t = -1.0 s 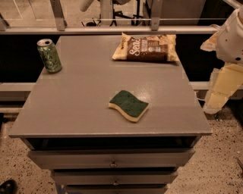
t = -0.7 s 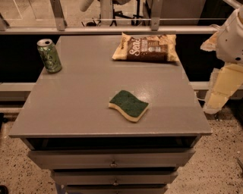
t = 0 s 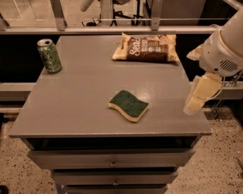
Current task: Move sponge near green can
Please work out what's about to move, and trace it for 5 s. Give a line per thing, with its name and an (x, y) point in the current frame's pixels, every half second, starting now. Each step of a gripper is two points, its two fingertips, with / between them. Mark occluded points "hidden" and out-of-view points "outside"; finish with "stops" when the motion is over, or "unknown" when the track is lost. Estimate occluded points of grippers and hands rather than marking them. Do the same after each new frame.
green and yellow sponge: (128, 106) (128, 106) (128, 106) (128, 105) (126, 102) (121, 90) (119, 74) (115, 64) (99, 61) (84, 66) (77, 69)
robot gripper: (188, 112)/(188, 56) (165, 115)/(171, 67) (147, 120)/(156, 75) (136, 122)/(144, 83) (128, 116)/(132, 93) (123, 103)/(127, 81) (122, 87)/(126, 66) (118, 77)/(122, 56) (103, 74)/(106, 53) (88, 78)/(91, 59) (81, 79)/(83, 61)

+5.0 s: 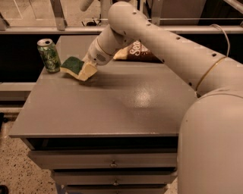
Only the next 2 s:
green and yellow sponge: (77, 69) (73, 68) stops
robot gripper: (81, 79)/(83, 61) (76, 79)/(78, 60) (74, 81)/(76, 59) (82, 80)/(87, 50) (90, 78)/(97, 41)

